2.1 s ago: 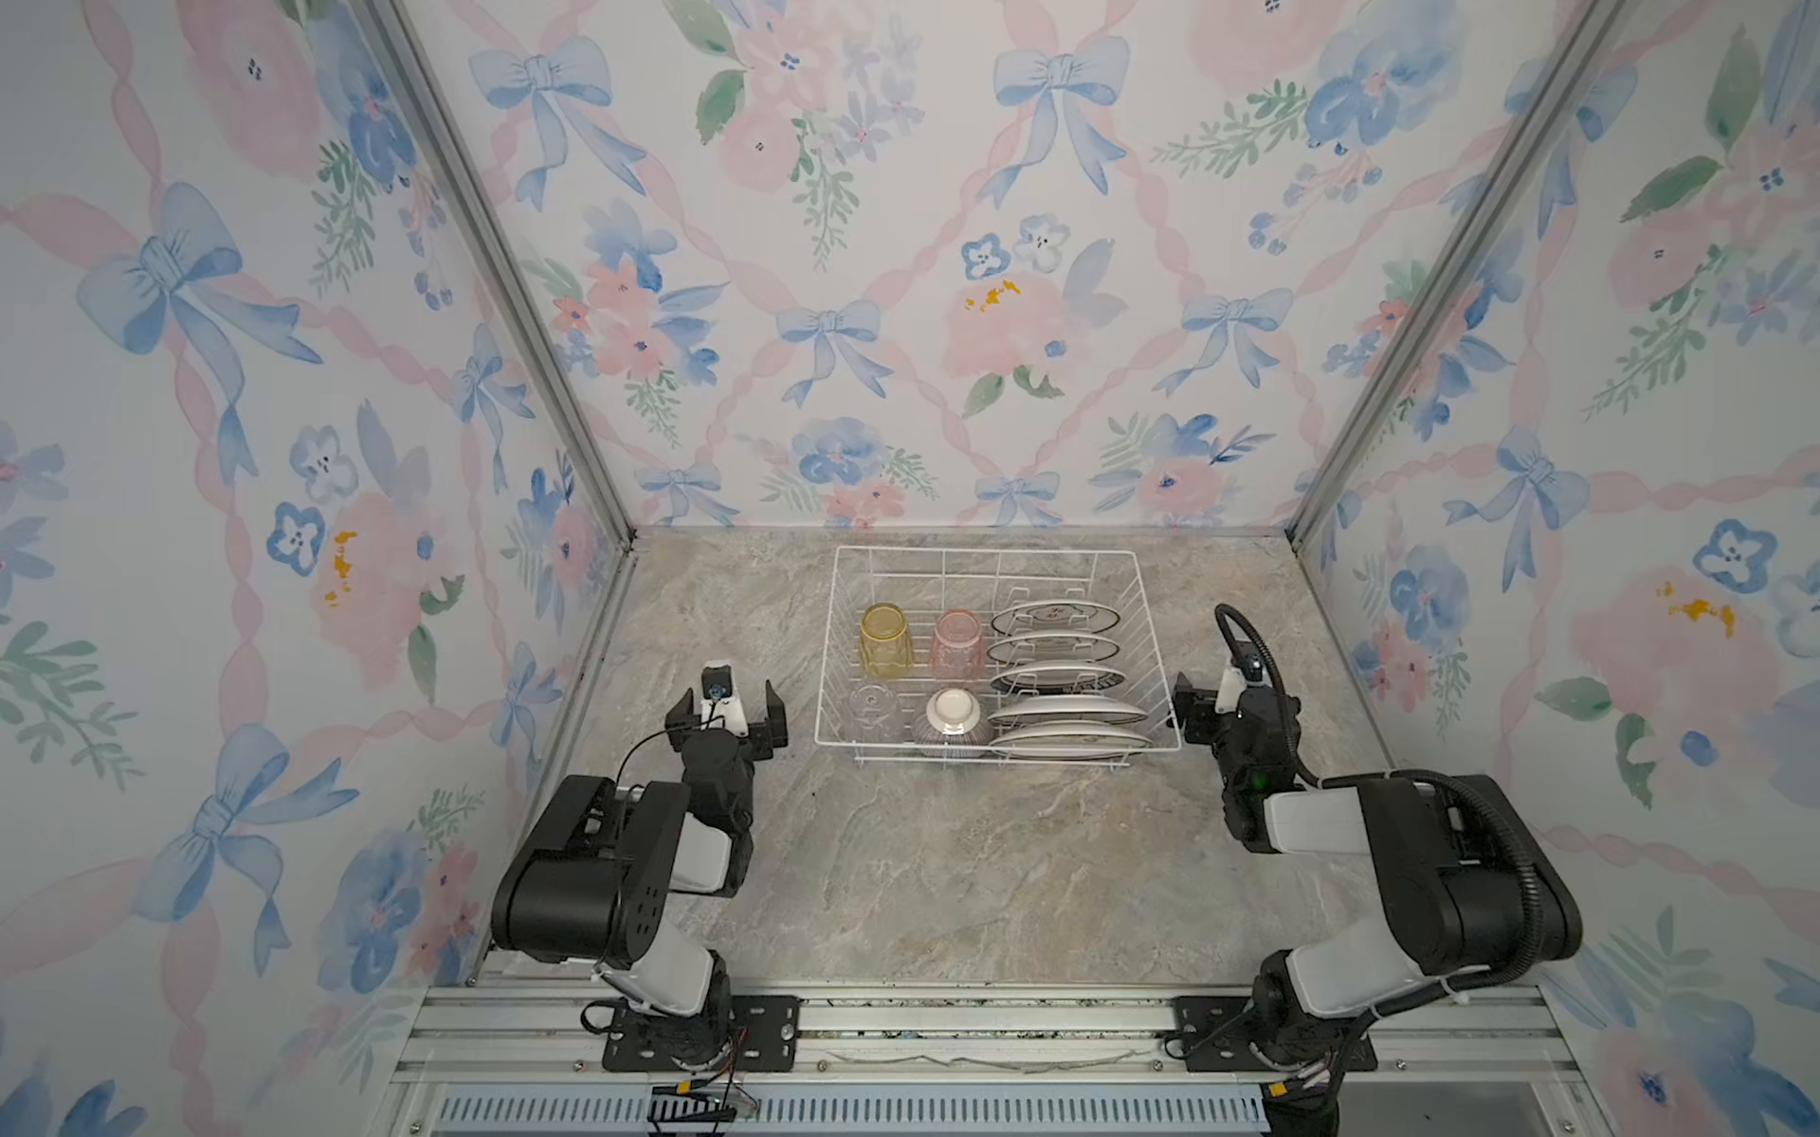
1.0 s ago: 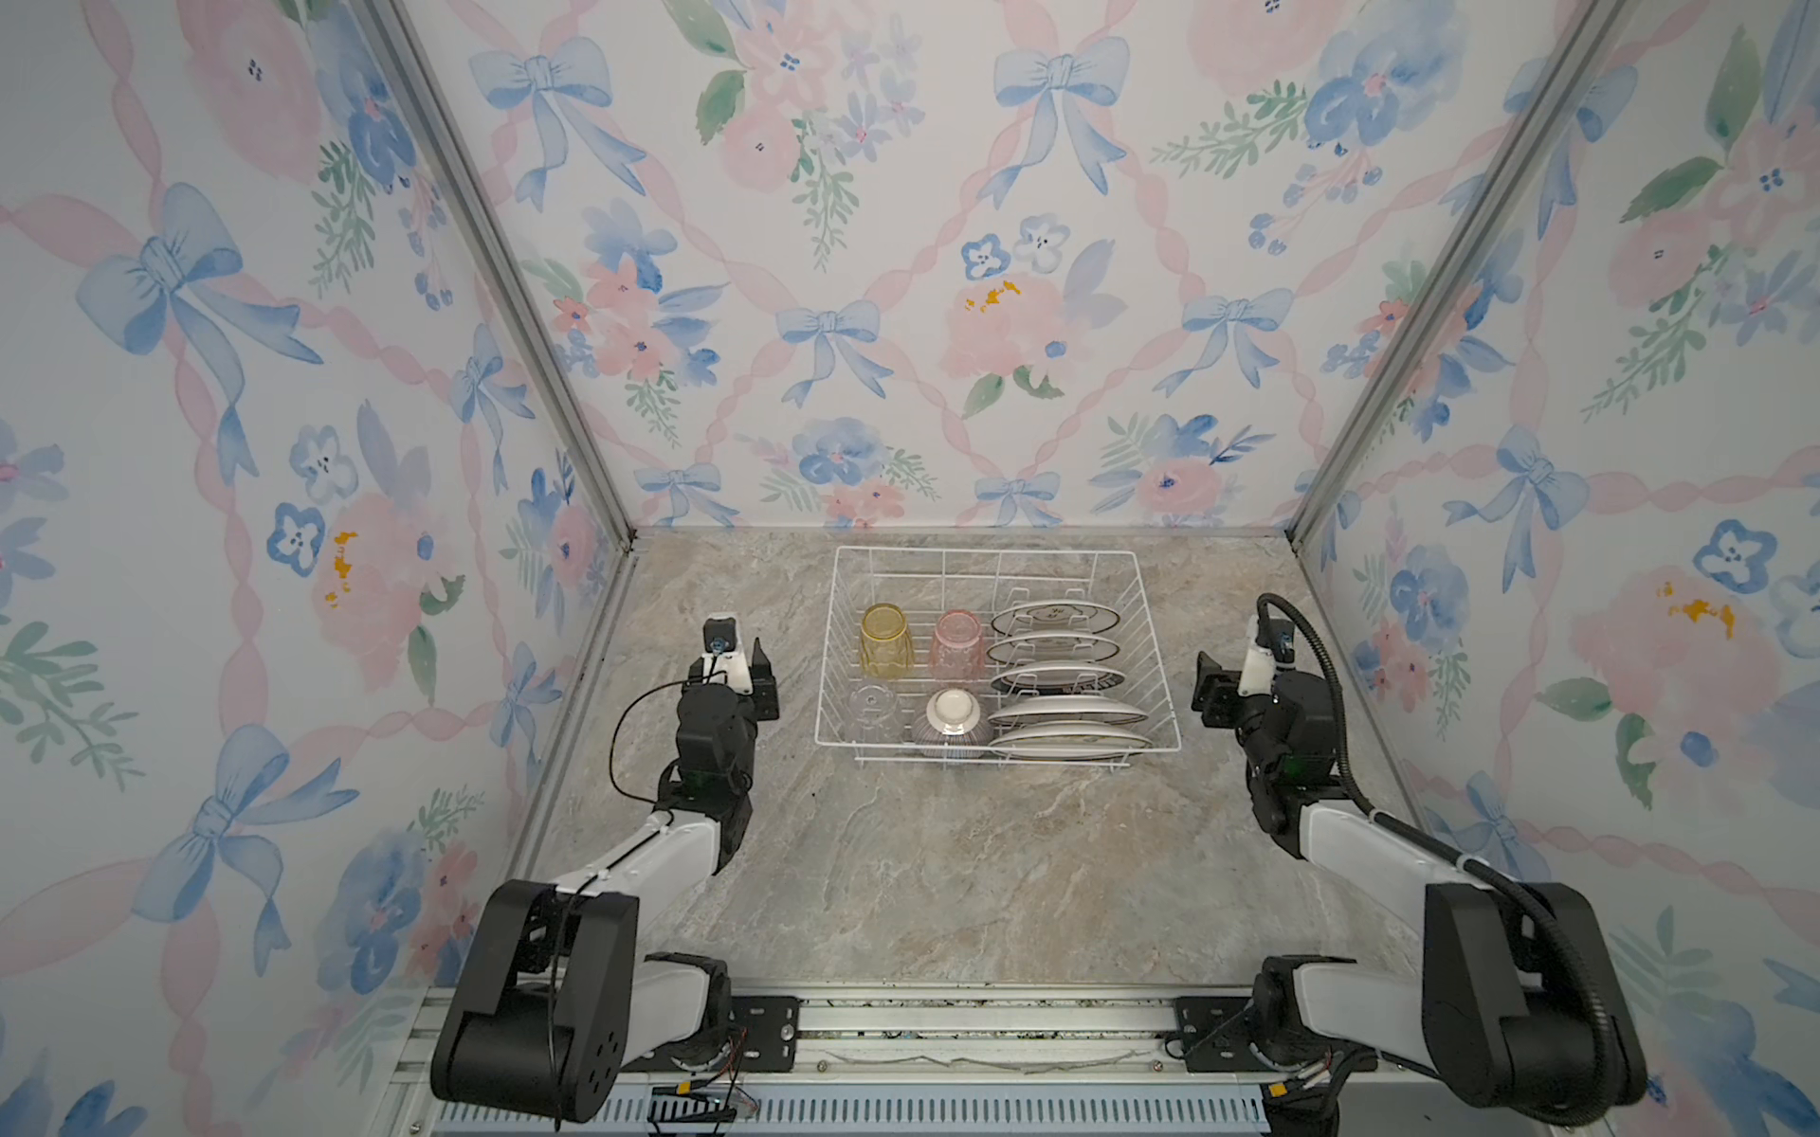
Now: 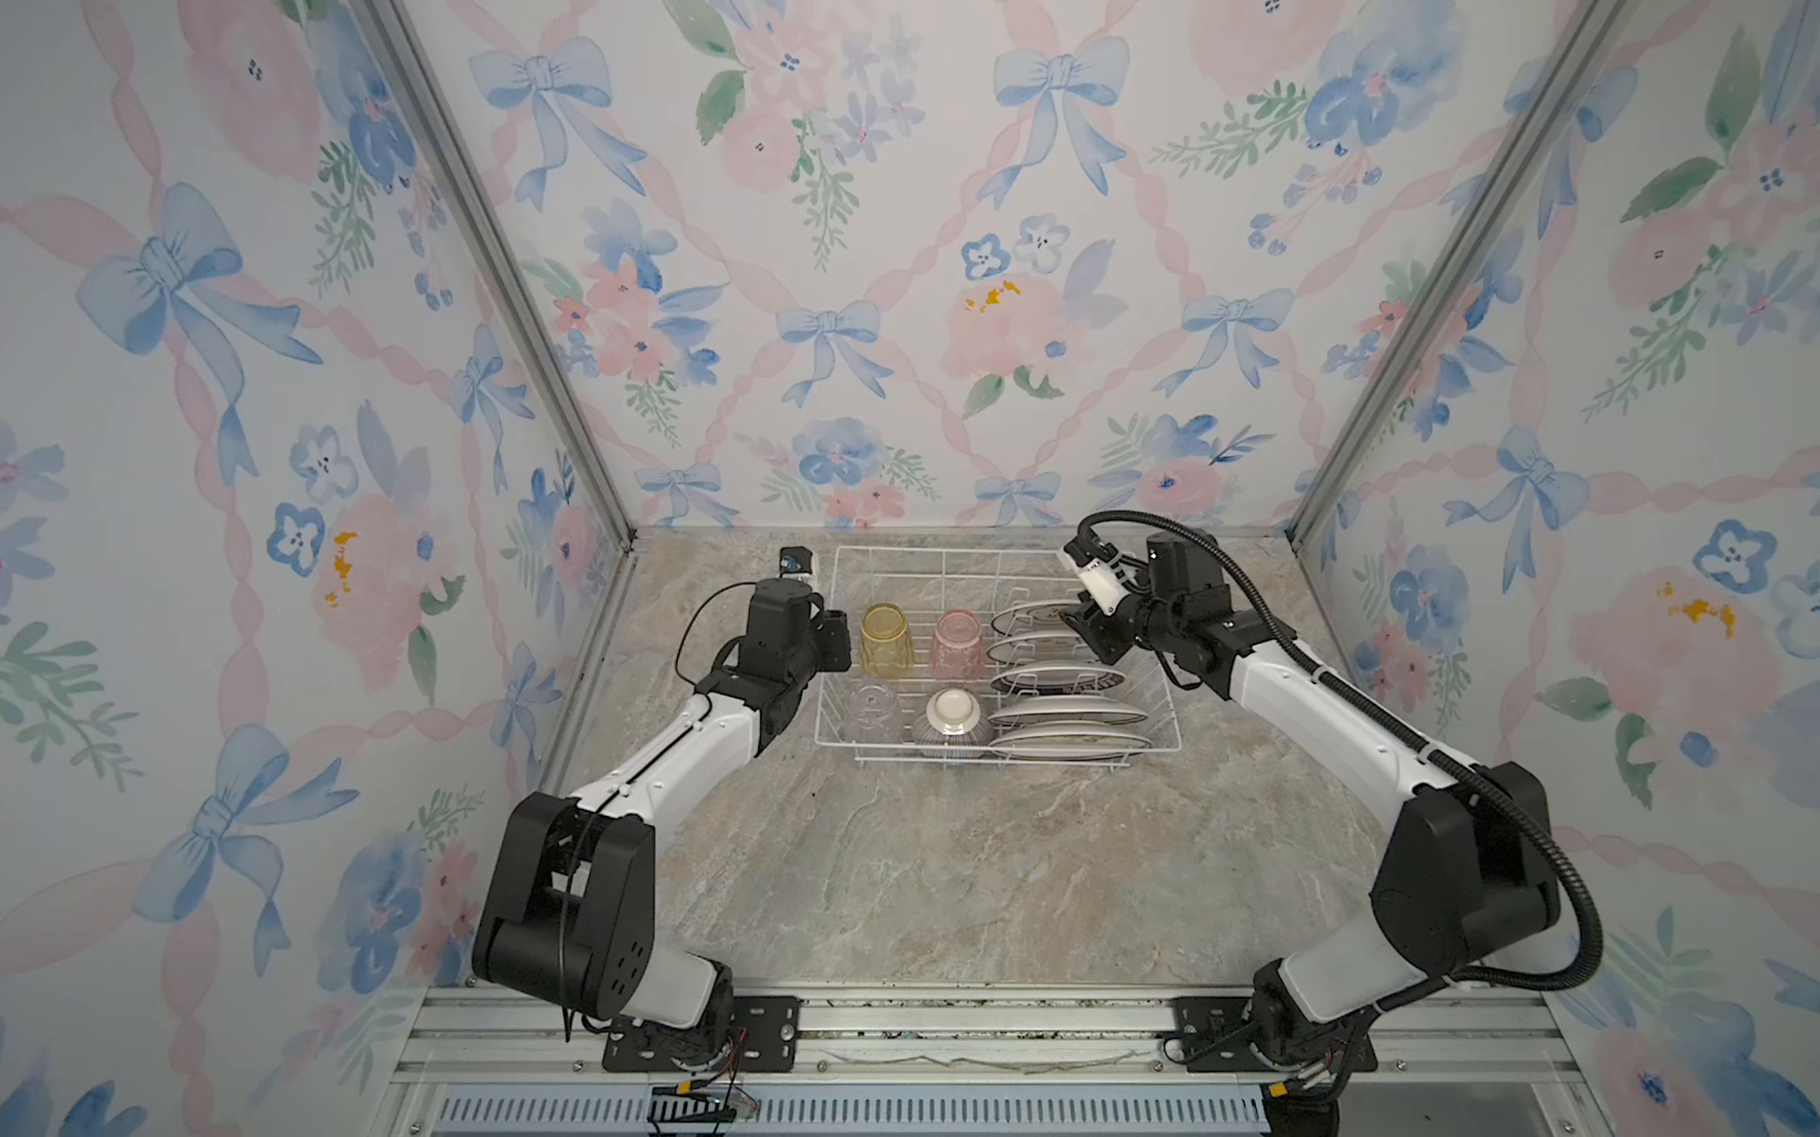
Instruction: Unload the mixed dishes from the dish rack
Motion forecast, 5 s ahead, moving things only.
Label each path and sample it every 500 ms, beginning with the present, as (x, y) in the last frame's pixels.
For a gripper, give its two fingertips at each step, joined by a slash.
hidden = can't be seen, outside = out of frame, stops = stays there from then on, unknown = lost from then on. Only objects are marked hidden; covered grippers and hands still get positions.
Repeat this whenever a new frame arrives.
white plate with thin dark rim: (1055, 617) (1055, 617) (1055, 617) (1054, 616) (1051, 613) (1047, 606) (1045, 596) (1040, 580) (1024, 566) (1035, 562) (1015, 567)
robot's left gripper: (816, 618)/(845, 618) (817, 621)/(846, 620) (814, 620)/(843, 619) (809, 617)/(837, 616) (809, 620)/(837, 619) (812, 620)/(839, 619) (822, 618)/(849, 617) (851, 606)/(876, 609) (900, 588)/(920, 596) (924, 586)/(939, 601) (931, 585)/(943, 600)
robot's right gripper: (1061, 615)/(1080, 597) (1060, 617)/(1077, 599) (1058, 611)/(1070, 595) (1059, 604)/(1066, 592) (1061, 591)/(1063, 586) (1059, 586)/(1060, 582) (1069, 584)/(1070, 581) (1070, 563)/(1071, 561) (1082, 550)/(1084, 548) stops

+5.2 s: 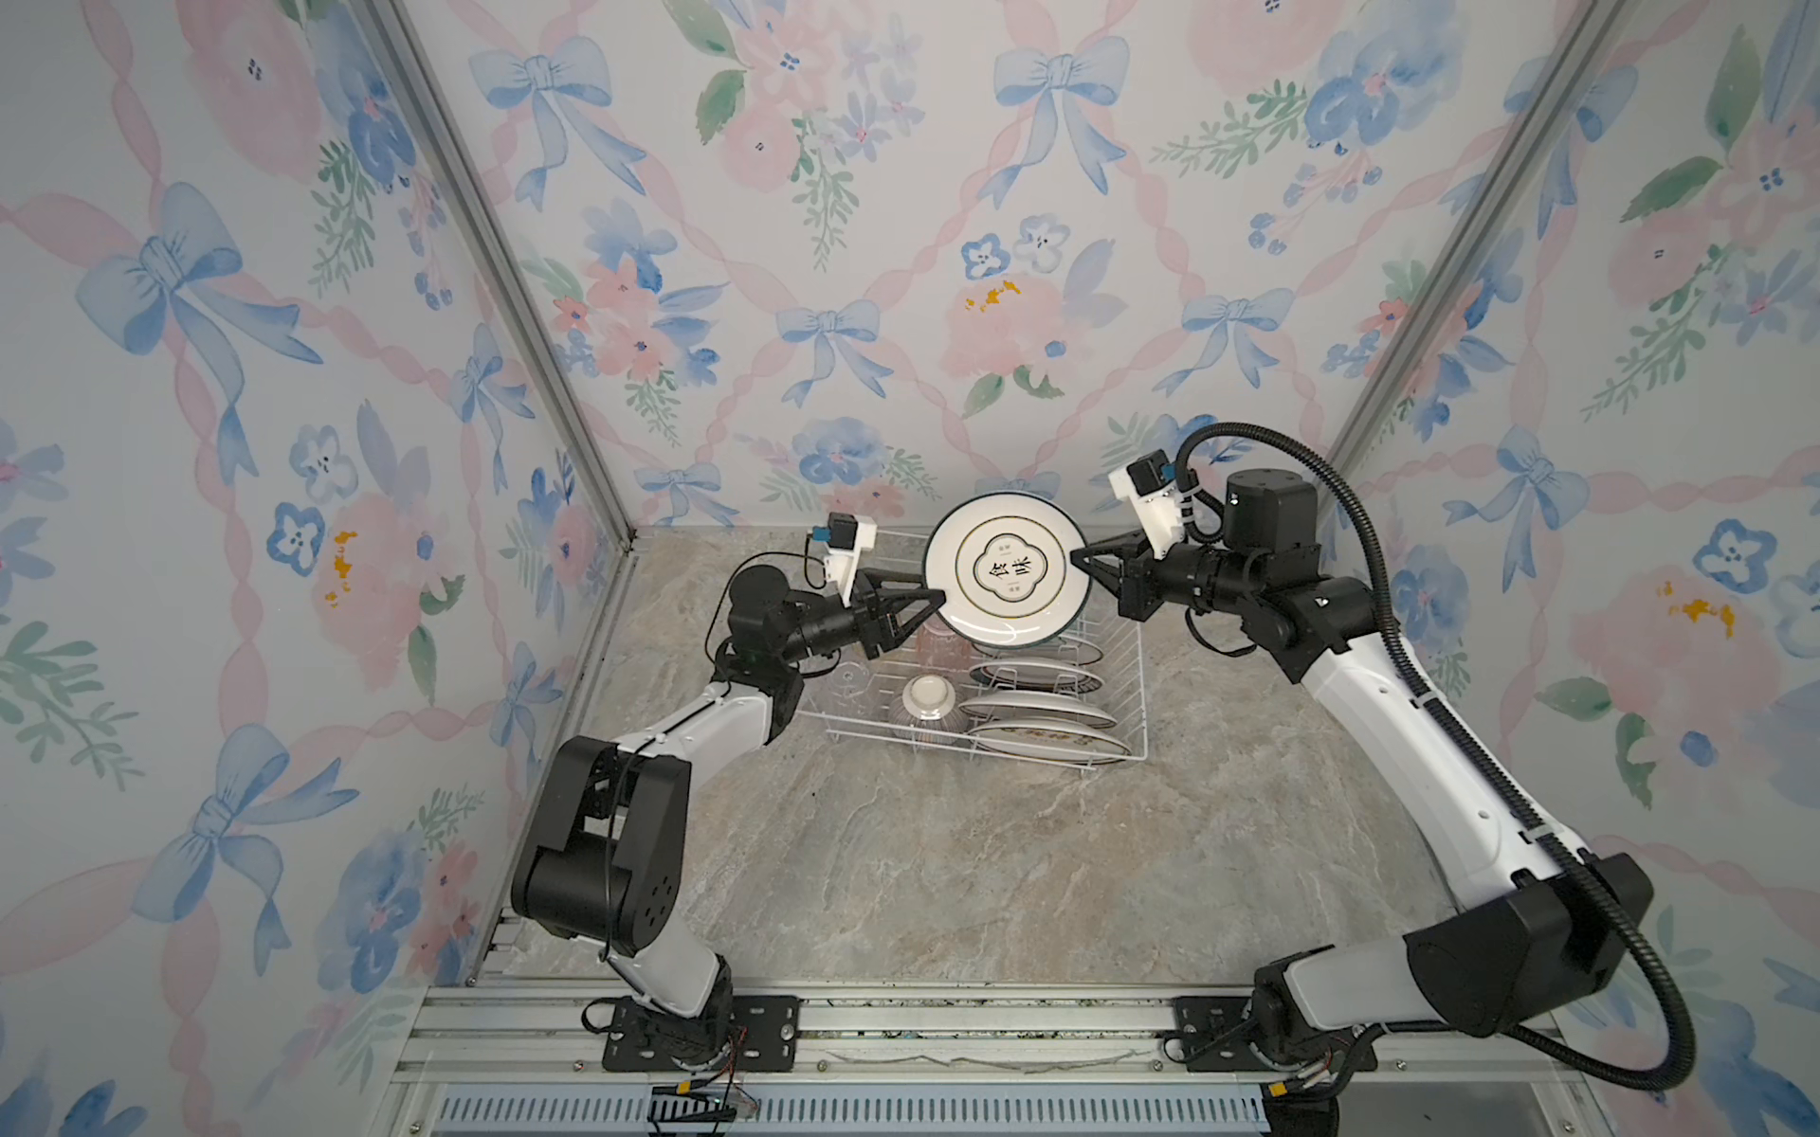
white plate with thin dark rim: (1007, 568) (981, 583) (963, 567) (904, 547) (789, 556) (743, 596) (751, 623) (758, 625) (759, 631) stops
robot's left gripper: (933, 584)/(944, 599) (937, 589)/(938, 591) (934, 588)/(935, 589) (871, 558)/(873, 557) (753, 574)/(756, 572) (719, 631)/(721, 629) (738, 647)/(740, 644) (746, 648)/(748, 644) (745, 662)/(748, 653) (744, 692)/(752, 668) (743, 721)/(753, 695)
robot's right gripper: (1072, 556)/(1074, 555) (1041, 568)/(1042, 566) (1029, 569)/(1040, 559) (1062, 553)/(1091, 535) (1084, 551)/(1112, 536) (1087, 549)/(1114, 534) (1085, 552)/(1110, 538) (1087, 551)/(1112, 537) (1093, 551)/(1117, 539) (1092, 553)/(1116, 541) (1094, 573)/(1113, 563)

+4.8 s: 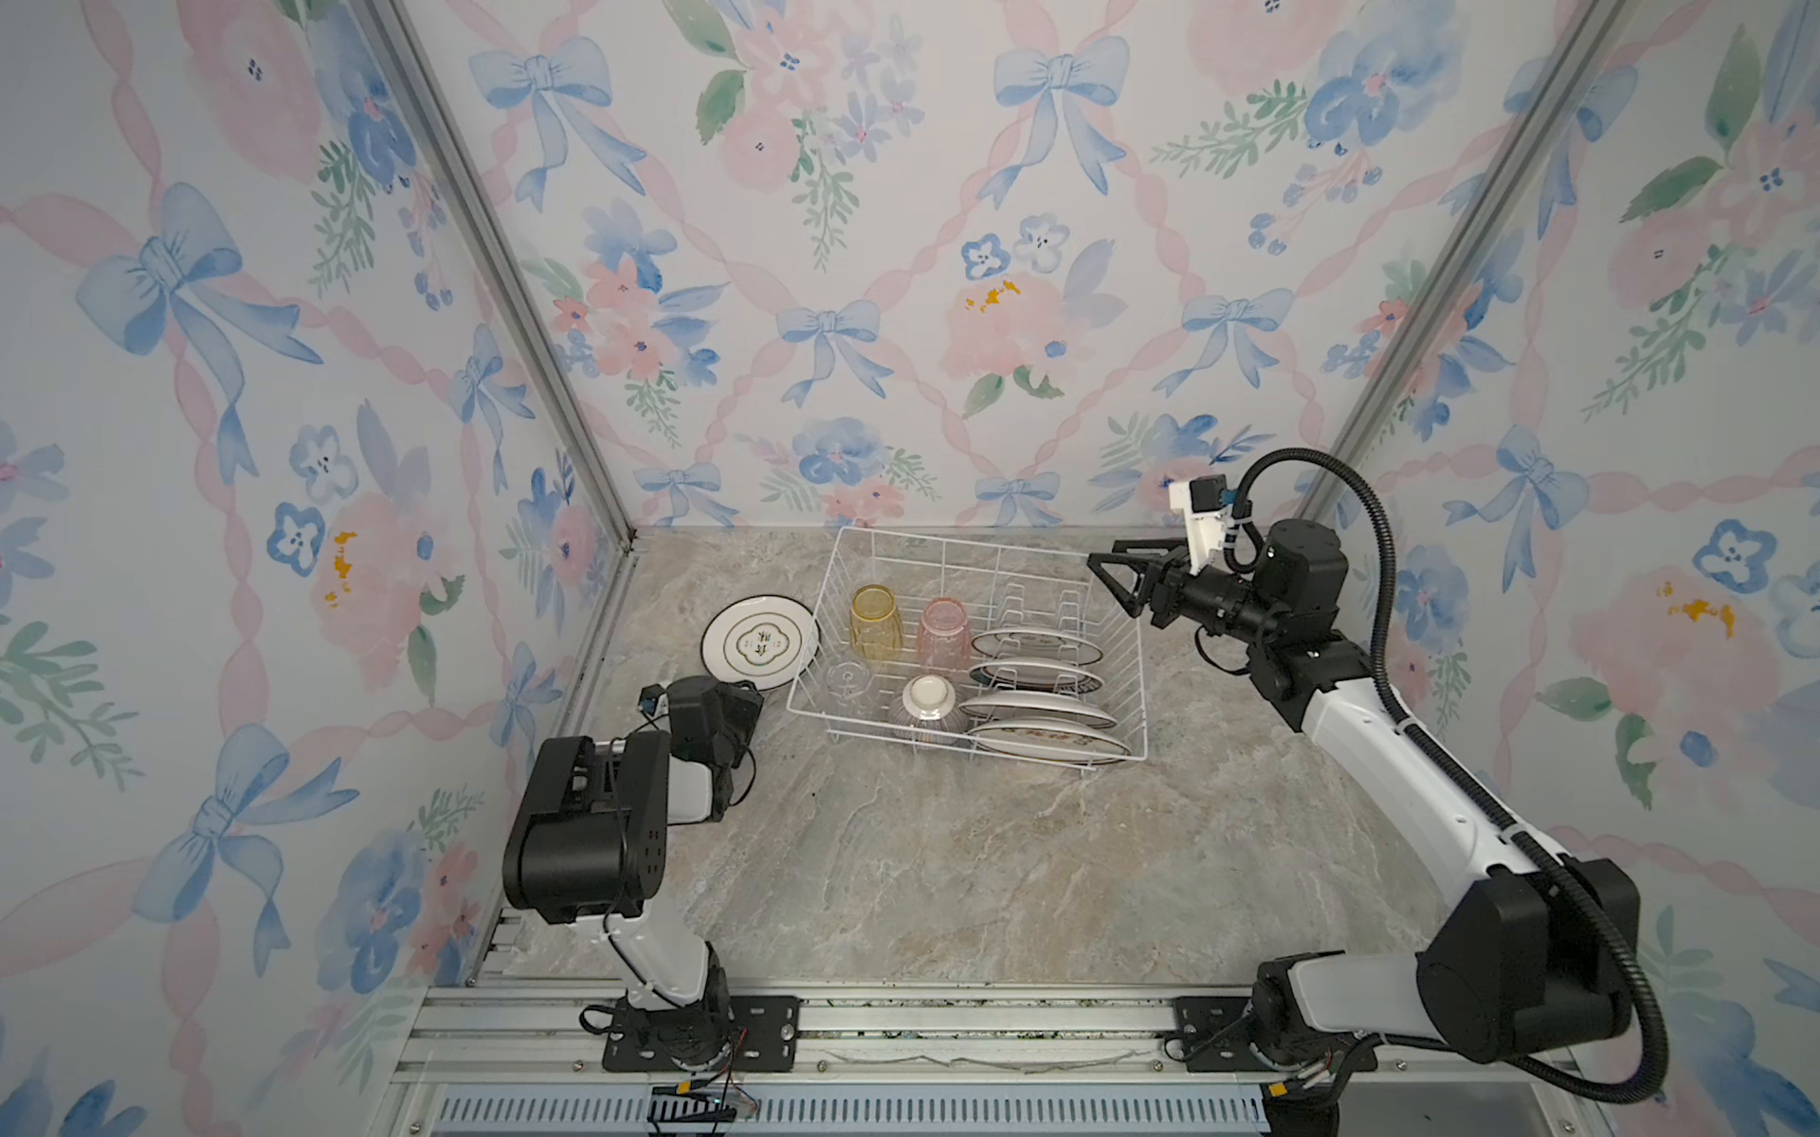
white plate with thin dark rim: (1038, 648) (1038, 648) (1038, 648) (1037, 648) (1034, 647) (1031, 646) (1031, 640) (1036, 596) (1027, 568) (1009, 566) (986, 566)
robot's left gripper: (741, 712)/(751, 685) (773, 694)/(792, 674) (776, 647)/(805, 634) (779, 646)/(810, 634) (784, 644)/(815, 633) (786, 637)/(817, 626) (800, 637)/(830, 628) (836, 620)/(866, 613) (896, 599)/(917, 602) (922, 588)/(930, 593) (928, 582)/(934, 588)
robot's right gripper: (1092, 558)/(1115, 546) (1057, 625)/(1078, 605) (1042, 642)/(1060, 618) (1039, 638)/(1054, 616) (1038, 636)/(1051, 617) (1044, 623)/(1048, 616) (1048, 621)/(1050, 617) (1079, 570)/(1081, 568) (1105, 543)/(1107, 541) (1088, 545)/(1089, 544) (1035, 565)/(1037, 565)

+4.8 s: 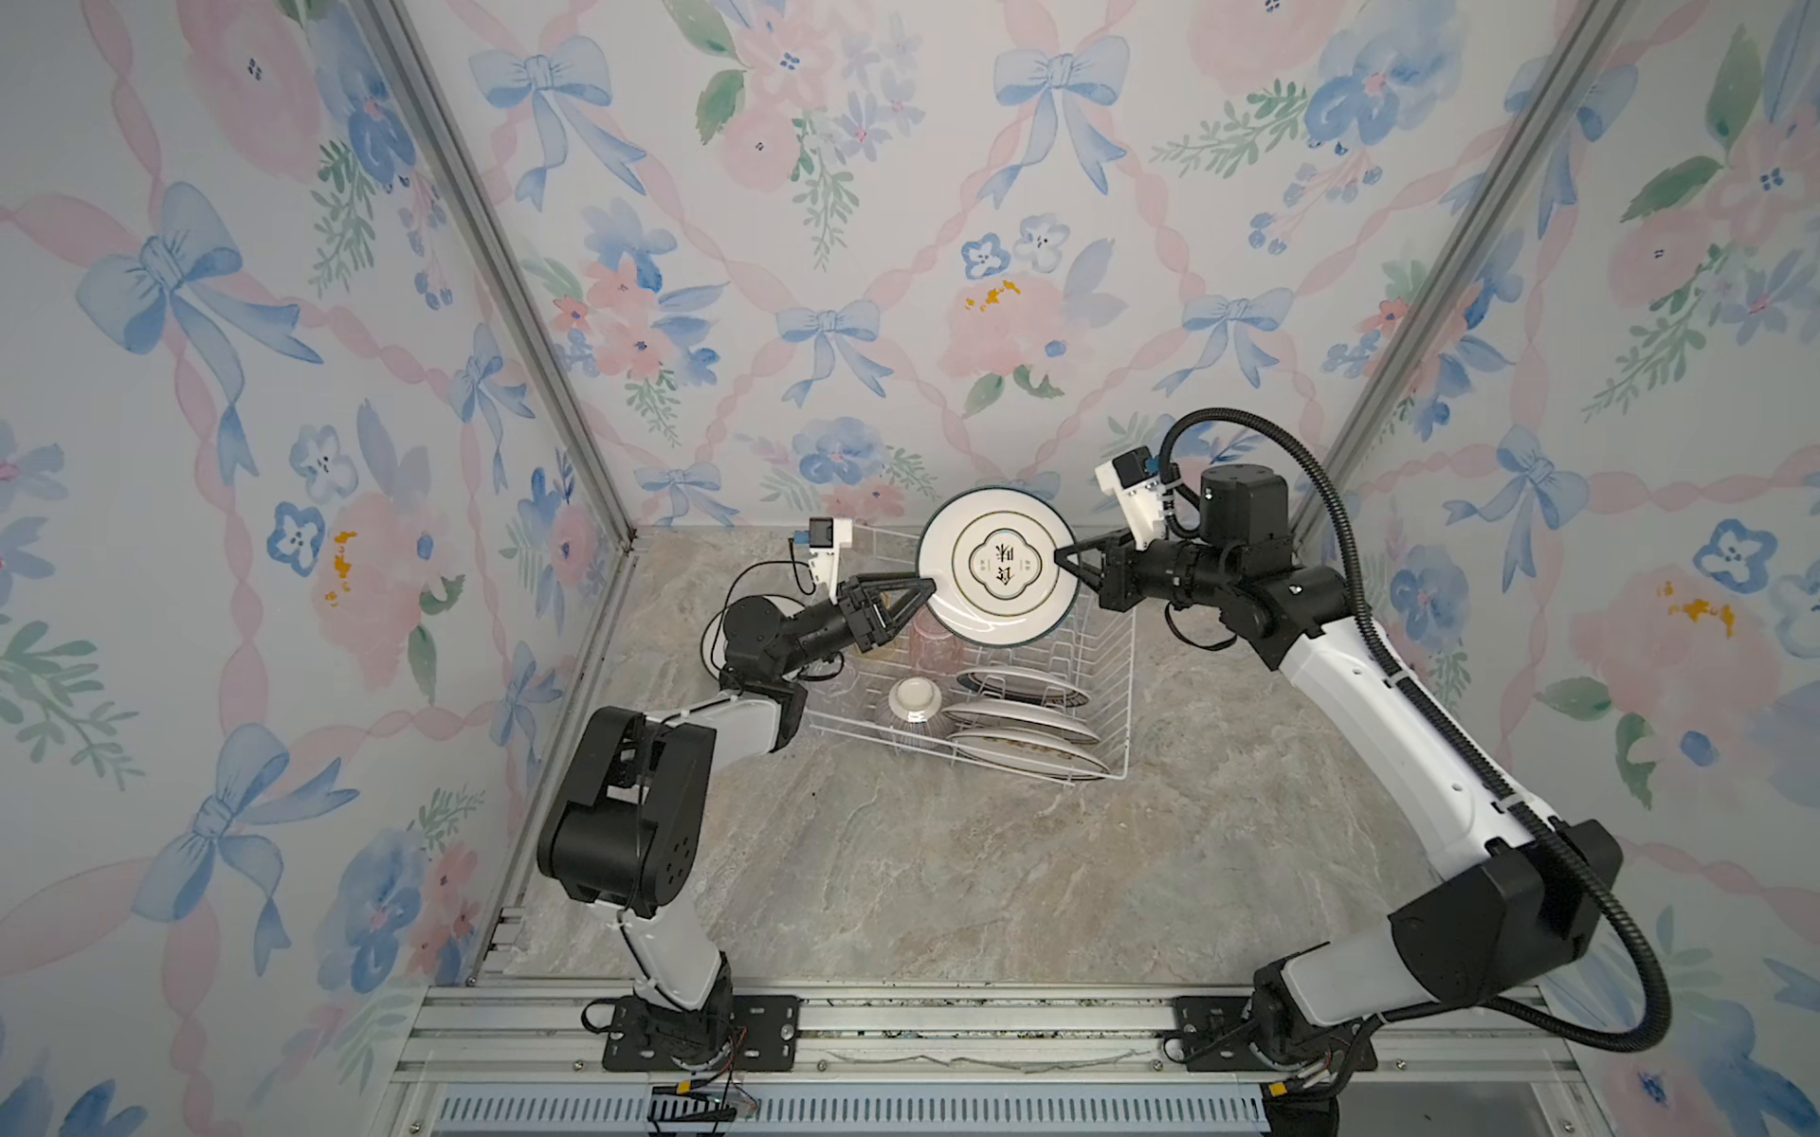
white plate with thin dark rim: (998, 566) (968, 566) (937, 566) (889, 568) (769, 580) (720, 610) (737, 615) (748, 625) (751, 638) stops
robot's left gripper: (928, 581)/(935, 588) (929, 583)/(929, 584) (927, 585)/(928, 585) (853, 588)/(855, 588) (731, 605)/(733, 603) (688, 641)/(691, 638) (714, 643)/(716, 640) (726, 655)/(729, 652) (727, 663)/(732, 656) stops
robot's right gripper: (1056, 555)/(1058, 554) (1023, 559)/(1025, 558) (1002, 555)/(1022, 545) (1057, 536)/(1089, 524) (1062, 534)/(1094, 521) (1067, 538)/(1098, 526) (1072, 538)/(1103, 527) stops

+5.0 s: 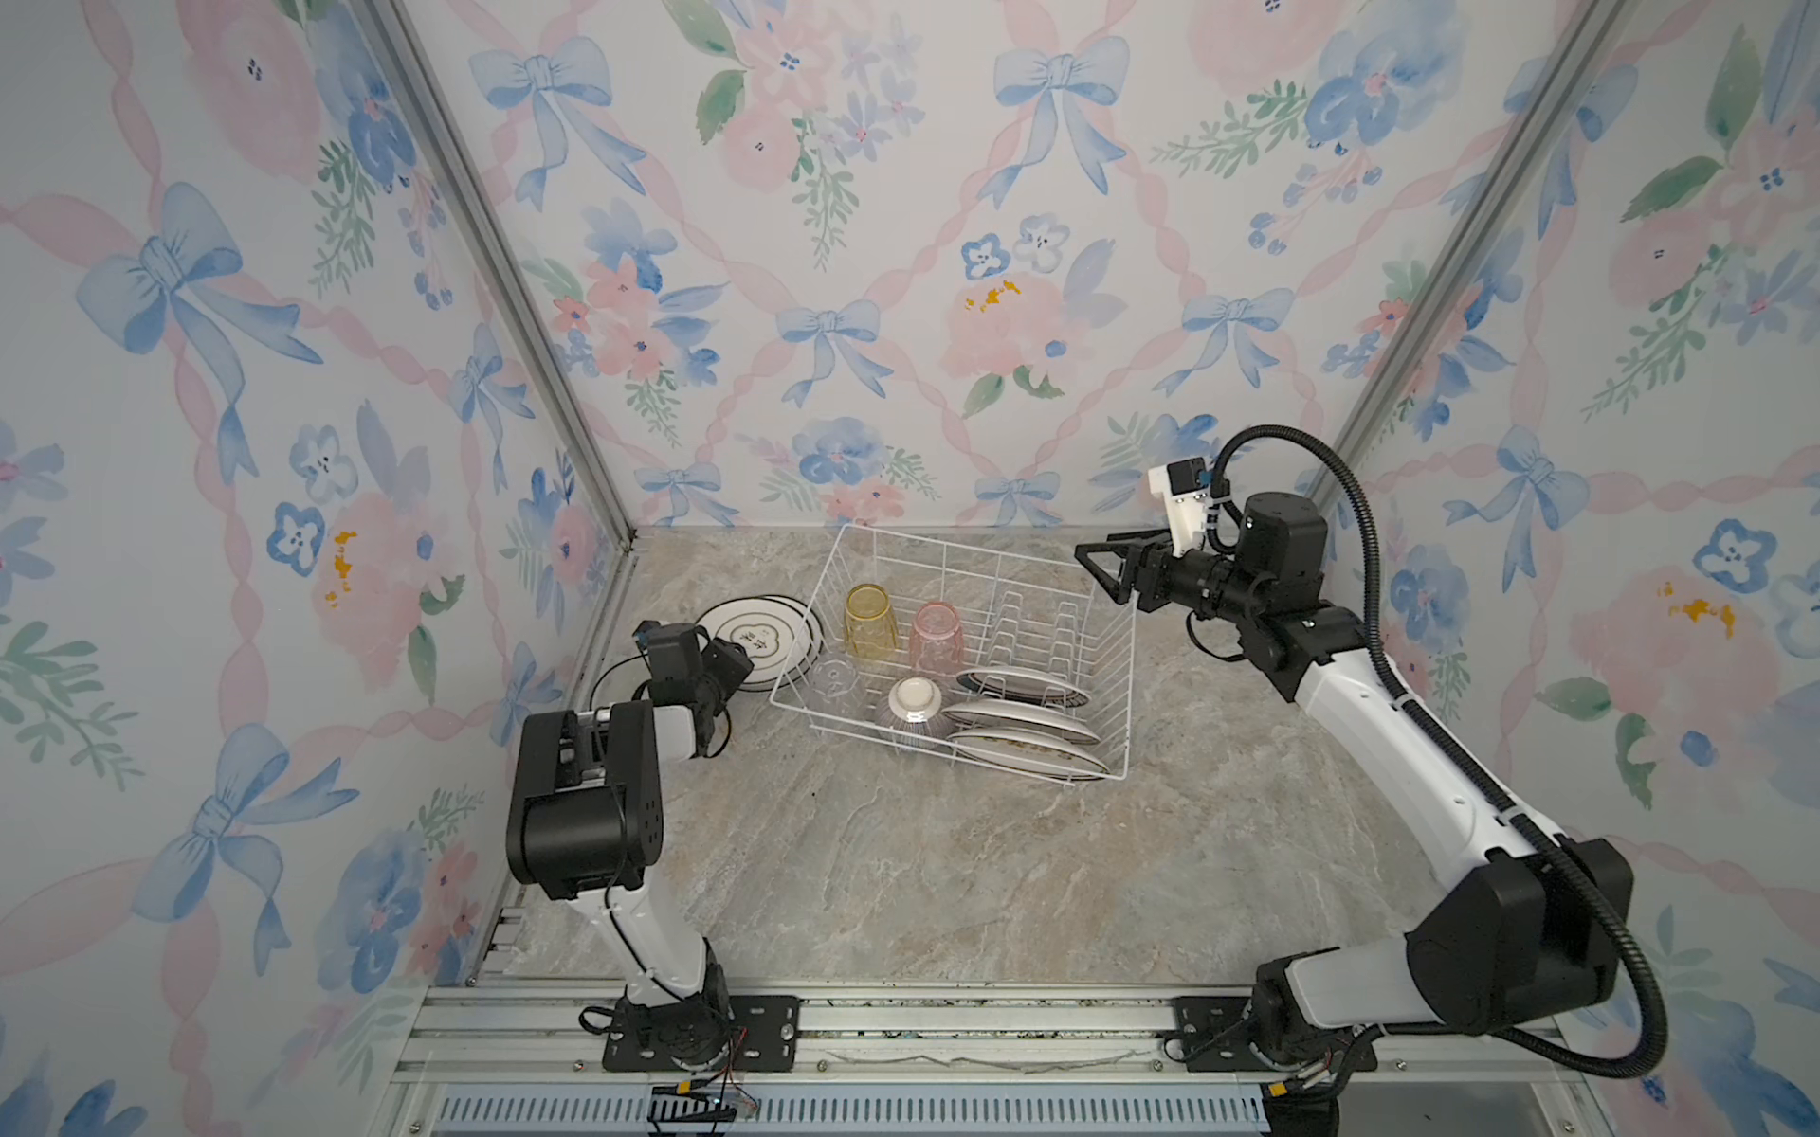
large white plate: (1027, 750) (1027, 750) (1027, 750) (1027, 750) (1027, 750) (1027, 750) (1027, 750) (1027, 750) (1027, 750) (1027, 750) (989, 763)
robot's left gripper: (720, 675)/(741, 649) (721, 675)/(743, 650) (721, 677)/(743, 652) (718, 663)/(743, 638) (724, 681)/(750, 658) (724, 696)/(752, 675) (707, 700)/(736, 678) (740, 667)/(778, 651) (760, 654)/(797, 640) (773, 652)/(808, 640) (811, 643)/(844, 633)
robot's right gripper: (1079, 550)/(1108, 540) (1083, 551)/(1111, 543) (1088, 550)/(1114, 543) (1089, 548)/(1114, 541) (1091, 546)/(1115, 538) (1095, 545)/(1117, 538) (1078, 594)/(1095, 584) (1023, 679)/(1043, 652) (1020, 682)/(1035, 659) (1020, 672)/(1026, 662) (1028, 664)/(1030, 662)

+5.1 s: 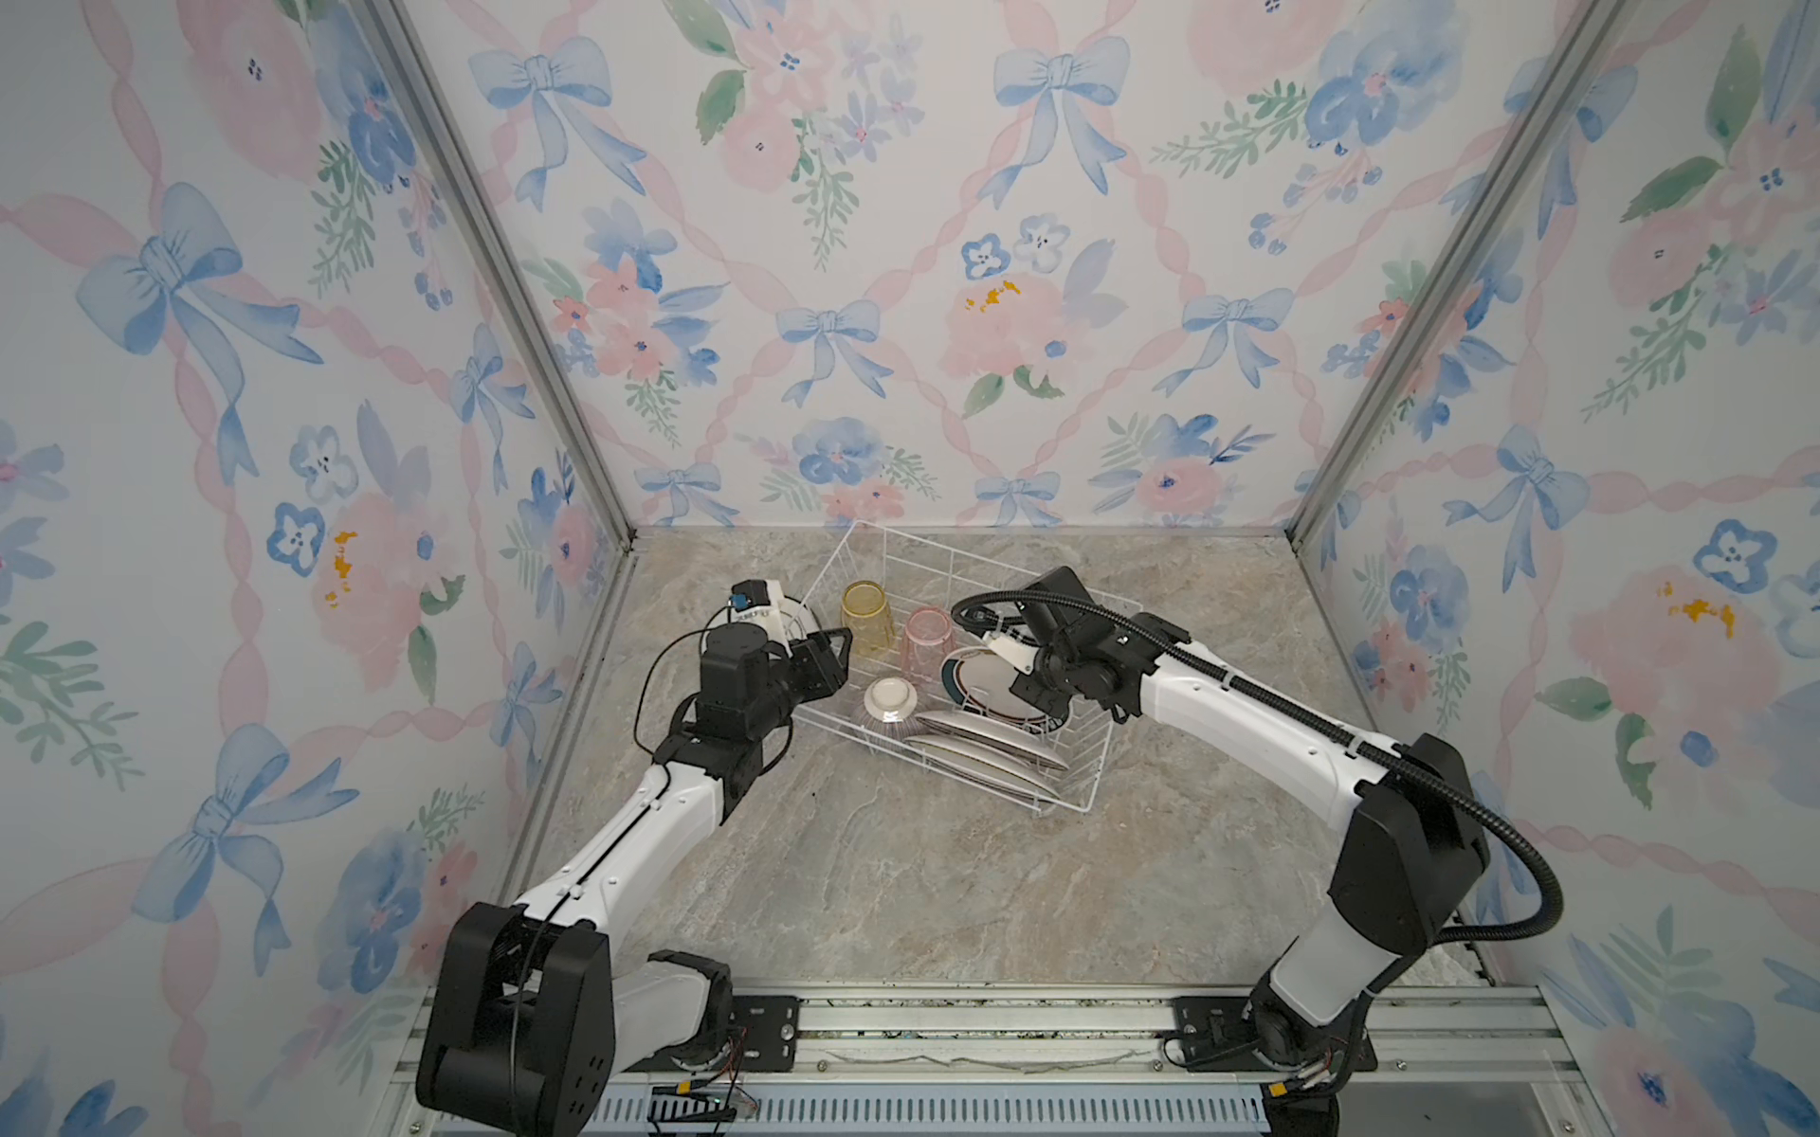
plate with green and red rim: (1004, 688) (1029, 648) (1052, 591) (1012, 594) (986, 602) (971, 603) (900, 593) (826, 584) (767, 582) (740, 596) (712, 610)
robot's left gripper: (816, 644)/(849, 634) (841, 628)/(876, 621) (886, 611)/(909, 611) (926, 603)/(937, 609) (935, 606)/(943, 611) (936, 605)/(938, 607) (925, 598)/(927, 599) (818, 585)/(821, 584) (725, 597)/(728, 595) (676, 634)/(679, 631) (675, 640)/(678, 637)
robot's right gripper: (1030, 664)/(1031, 662) (1065, 630)/(1067, 628) (1102, 587)/(1105, 586) (1072, 588)/(1074, 587) (1042, 597)/(1043, 596) (1025, 597)/(1026, 596) (1011, 591)/(1043, 576) (1049, 574)/(1085, 560) (1062, 568)/(1098, 556) (1096, 575)/(1127, 573) (1120, 667)/(1143, 672)

